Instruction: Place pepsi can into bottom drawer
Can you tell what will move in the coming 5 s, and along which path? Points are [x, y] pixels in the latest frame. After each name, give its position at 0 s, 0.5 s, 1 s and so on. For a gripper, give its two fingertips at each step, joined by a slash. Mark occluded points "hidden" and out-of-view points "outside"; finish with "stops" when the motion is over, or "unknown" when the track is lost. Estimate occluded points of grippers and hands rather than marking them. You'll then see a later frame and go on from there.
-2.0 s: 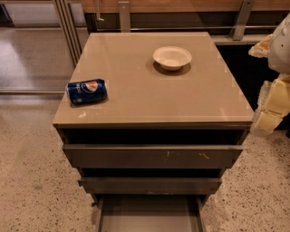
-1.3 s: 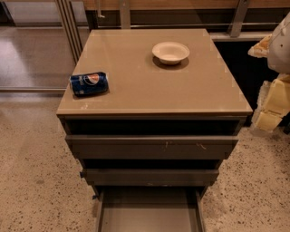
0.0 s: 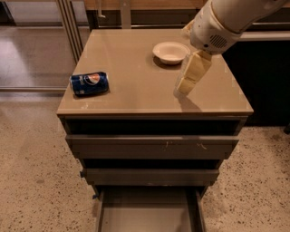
robot gripper: [179, 94]/[182, 33] [155, 84]/[154, 27] [140, 79]/[136, 25] [137, 85]/[139, 34] [127, 87]/[131, 41] [118, 87]/[122, 45] [109, 86]/[113, 46] [99, 87]/[103, 47] [95, 91]/[99, 54] [94, 94]/[98, 62] [94, 92]/[98, 66]

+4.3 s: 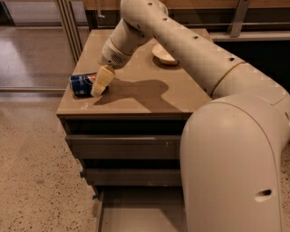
blue pepsi can: [89, 84] [89, 84] [88, 84] [92, 84] [105, 85] [116, 88] [123, 95] [126, 109] [129, 122] [135, 137] [140, 152]
robot gripper: [94, 94]/[99, 60] [94, 93]/[98, 64] [93, 91]/[97, 68] [97, 90]/[101, 71] [109, 93]/[114, 72] [120, 97]/[125, 74] [127, 106]/[133, 82] [129, 121]/[138, 96] [130, 136]/[143, 111] [134, 150]/[148, 127] [139, 164]/[153, 143]

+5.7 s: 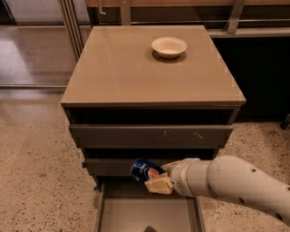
blue pepsi can: [150, 174] [153, 184] [155, 186] [157, 185] [159, 184] [163, 188] [164, 191] [166, 194] [167, 196] [165, 200] [164, 204]
robot gripper: [147, 185]/[162, 167] [151, 193]/[164, 178] [152, 195]/[166, 181] [154, 193]/[167, 181] [157, 190]/[169, 180] [159, 192]/[170, 184] [161, 194]/[171, 188] [163, 196]/[172, 190] [164, 198]/[174, 193] [163, 203]/[172, 197] [161, 205]/[171, 200]

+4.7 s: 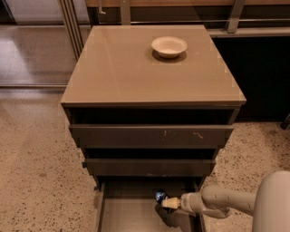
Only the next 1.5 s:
blue pepsi can: [165, 202] [164, 206] stops

